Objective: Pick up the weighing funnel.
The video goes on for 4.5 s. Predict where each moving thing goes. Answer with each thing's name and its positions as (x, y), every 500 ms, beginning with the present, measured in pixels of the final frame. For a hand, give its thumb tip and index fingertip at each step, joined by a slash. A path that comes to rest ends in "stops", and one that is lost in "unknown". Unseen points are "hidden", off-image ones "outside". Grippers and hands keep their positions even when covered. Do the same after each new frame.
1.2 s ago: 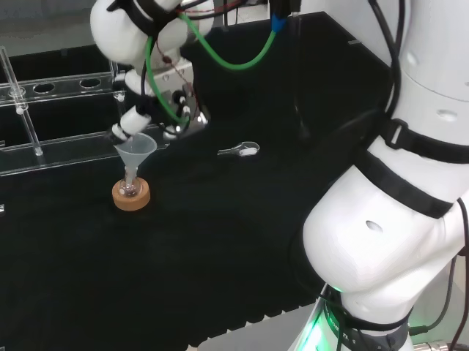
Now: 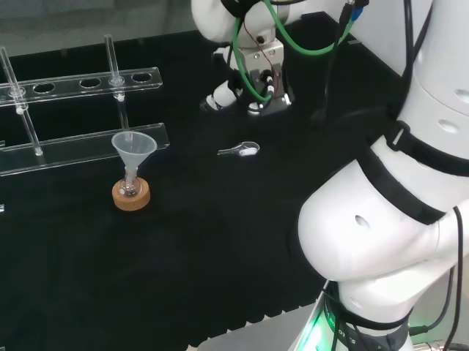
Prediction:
clear glass weighing funnel with white powder: (241, 149) (241, 149) (241, 149) (241, 149) (241, 149) (241, 149) (241, 149) (240, 146) (240, 141) (240, 136)
white and black robot hand: (203, 107)/(216, 59) (207, 126)/(221, 82) (212, 145)/(225, 105) (218, 160)/(231, 124) (230, 162)/(241, 129) (240, 162)/(249, 134) (242, 159)/(249, 136) (242, 156)/(250, 134) (242, 151)/(250, 129) (241, 146)/(250, 125)

